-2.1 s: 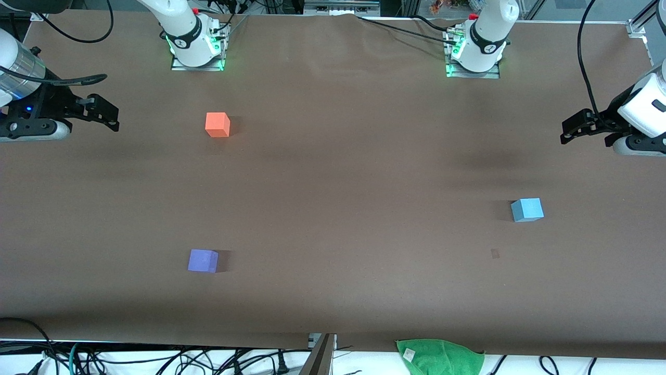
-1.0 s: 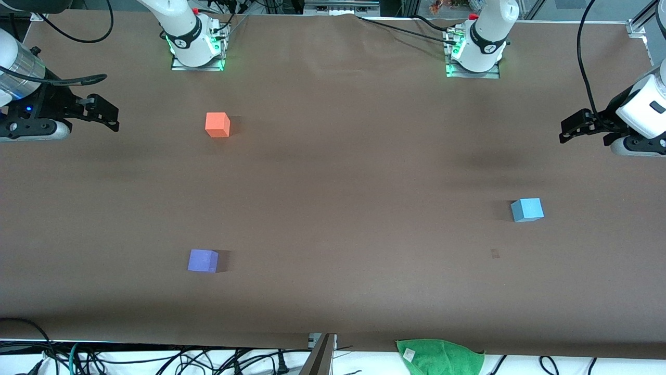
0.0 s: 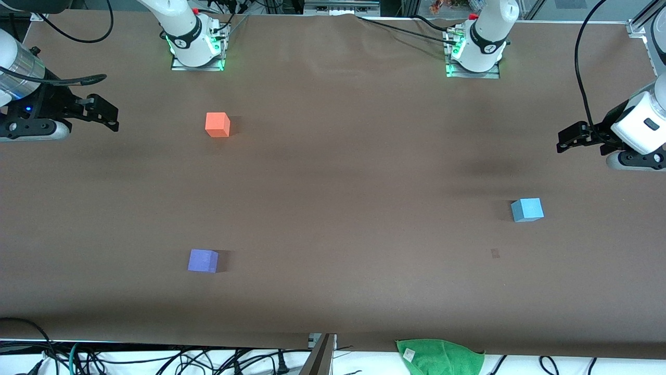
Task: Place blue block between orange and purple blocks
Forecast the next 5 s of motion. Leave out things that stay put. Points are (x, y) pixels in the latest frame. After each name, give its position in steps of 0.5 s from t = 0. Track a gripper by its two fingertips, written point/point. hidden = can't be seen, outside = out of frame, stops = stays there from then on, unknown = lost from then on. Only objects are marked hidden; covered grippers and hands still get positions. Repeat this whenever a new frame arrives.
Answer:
light blue block: (528, 209) (528, 209) (528, 209) (528, 209) (528, 209) (520, 205) (488, 190) (396, 180) hidden hidden hidden
robot's left gripper: (559, 149)/(599, 150) (559, 169)/(597, 170) (539, 218)/(571, 216) (521, 214)/(549, 212) (513, 213)/(540, 211) (517, 213)/(534, 212) (480, 193)/(498, 193) (390, 180)/(408, 180) (342, 192)/(359, 190) (334, 194)/(357, 191) (351, 190)/(381, 184)
robot's right gripper: (72, 129)/(115, 128) (72, 129)/(115, 128) (72, 129)/(115, 128) (72, 129)/(114, 128) (72, 129)/(114, 128) (72, 129)/(114, 128) (71, 129)/(114, 128) (71, 129)/(113, 128) (77, 136)/(118, 136) (94, 148)/(133, 145) (138, 166)/(172, 161)

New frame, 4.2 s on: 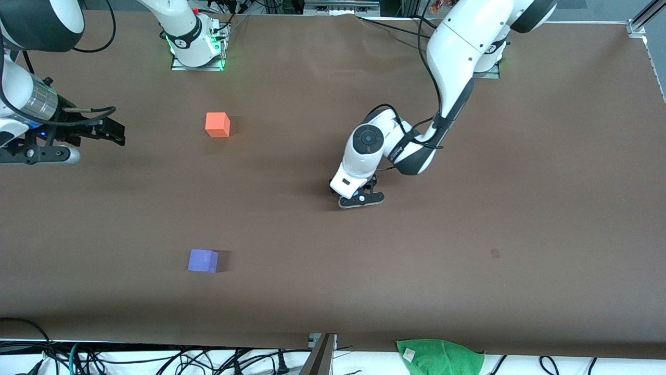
light blue block: hidden hidden hidden (347, 190) (347, 190) (347, 190) (347, 190) (336, 197) (281, 201) (212, 200) (212, 196)
robot's left gripper: (339, 192)/(356, 190) (331, 195)/(359, 192) (386, 185)/(418, 176) (453, 177)/(491, 172) (534, 150)/(577, 150) (553, 146)/(593, 147) (563, 129)/(603, 129) (562, 128)/(603, 128) (560, 128)/(601, 128) stops
robot's right gripper: (81, 142)/(122, 141) (117, 158)/(154, 153) (166, 171)/(199, 167) (264, 174)/(295, 172) (316, 180)/(344, 175) (335, 184)/(362, 179) (334, 192)/(361, 187) (334, 199)/(351, 196) (266, 212)/(285, 208) (203, 199)/(221, 199) (200, 196)/(217, 197)

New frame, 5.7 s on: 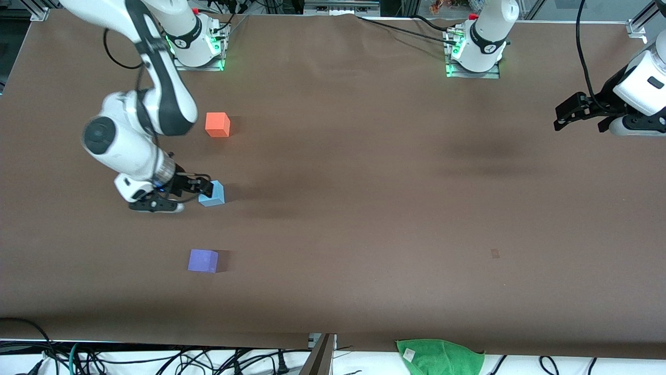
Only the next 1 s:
robot's right gripper: (180, 193)/(208, 194) (128, 160)/(162, 158) (94, 127)/(133, 125)

